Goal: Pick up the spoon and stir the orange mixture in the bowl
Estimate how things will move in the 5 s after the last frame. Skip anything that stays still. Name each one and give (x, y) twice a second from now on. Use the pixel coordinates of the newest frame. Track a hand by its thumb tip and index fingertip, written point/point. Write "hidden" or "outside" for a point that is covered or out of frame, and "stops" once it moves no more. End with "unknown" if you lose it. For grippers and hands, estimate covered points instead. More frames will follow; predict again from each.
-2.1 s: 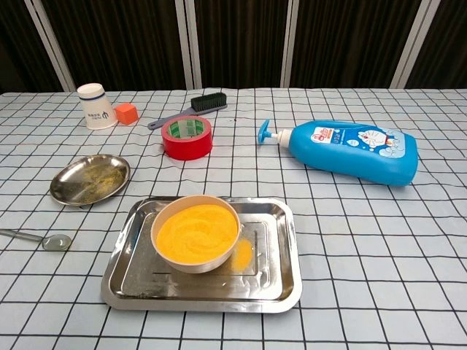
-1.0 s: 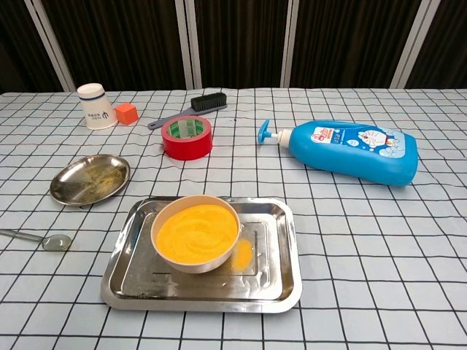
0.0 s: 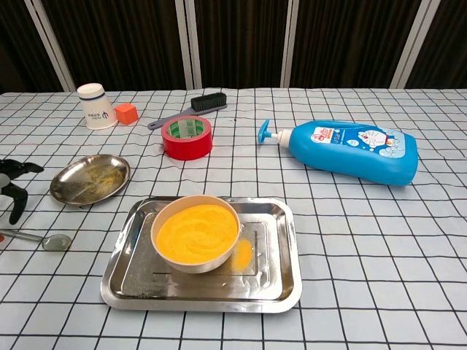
metal spoon: (38, 239) (39, 239) (39, 239) (48, 228) (78, 206) (140, 195) (171, 209) (171, 214) stops
five-fingered robot hand: (3, 238)/(12, 222) (17, 238)/(24, 228) (20, 239)/(25, 230) (30, 227)/(34, 218) (60, 203)/(64, 194) (119, 189)/(124, 182) (141, 202)/(157, 180) (104, 208)/(135, 158) (43, 204)/(65, 153) (34, 199)/(39, 170) (96, 201)/(107, 186)

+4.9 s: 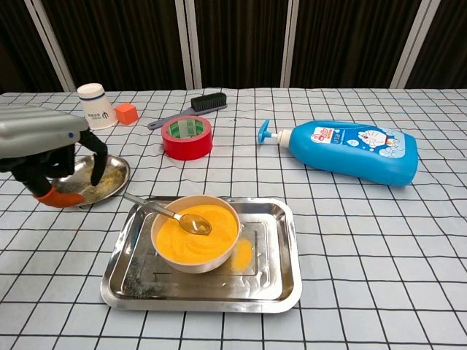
metal spoon: (171, 214) (171, 214) (171, 214) (171, 214) (172, 214) (172, 215) (170, 212) (168, 198) (179, 186) (199, 185) (205, 182)
five-fingered robot hand: (84, 198)/(94, 184) (130, 207)/(141, 194) (139, 205)/(149, 195) (149, 209)/(160, 198) (154, 213)/(163, 203) (154, 210)/(161, 205) (152, 204)/(158, 199) (151, 185)/(157, 181) (165, 167)/(172, 164) (190, 166)/(198, 162) (198, 163)/(205, 160)

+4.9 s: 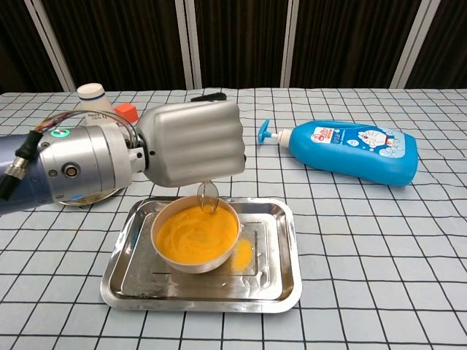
metal spoon: (207, 181) (192, 191) (201, 203) (208, 201) (195, 193) (192, 192) (199, 204) (203, 204) (201, 202) (193, 198) (195, 195)
five-fingered robot hand: (200, 162)/(207, 159) (185, 174)/(193, 170) (195, 184)/(202, 181) (201, 182)/(209, 178) (188, 172)/(195, 168) (185, 173)/(192, 169) (193, 185)/(200, 181) (196, 185)/(203, 181) (193, 182)/(201, 178) (184, 175)/(192, 171) (185, 170)/(193, 167)

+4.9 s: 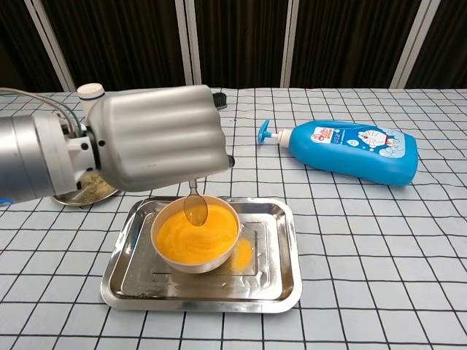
metal spoon: (193, 190) (200, 216) (188, 210) (193, 202) (198, 204) (197, 210) (188, 199) (188, 196) (183, 192) (185, 196) (196, 207)
five-fingered robot hand: (184, 165)/(192, 161) (190, 192)/(198, 188) (178, 187)/(186, 183) (182, 177)/(190, 173) (188, 179)/(196, 176) (187, 187)/(195, 183) (178, 177)/(186, 174) (176, 173)/(184, 170) (172, 170)/(180, 167) (177, 177)/(185, 173) (188, 190)/(196, 186)

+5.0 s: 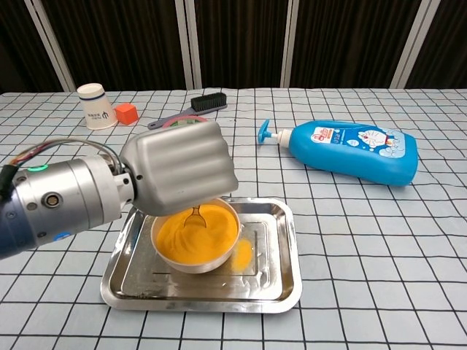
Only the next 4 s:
metal spoon: (196, 207) (201, 211) (182, 199) (184, 184) (185, 183) (165, 170) (107, 154) (72, 163) (72, 176)
five-fingered robot hand: (188, 190)/(196, 186) (193, 192)/(201, 188) (173, 178)/(181, 174) (174, 164)/(182, 160) (175, 162)/(183, 158) (151, 151)/(159, 147) (90, 141)/(95, 136) (56, 155)/(59, 150) (57, 172)/(59, 161)

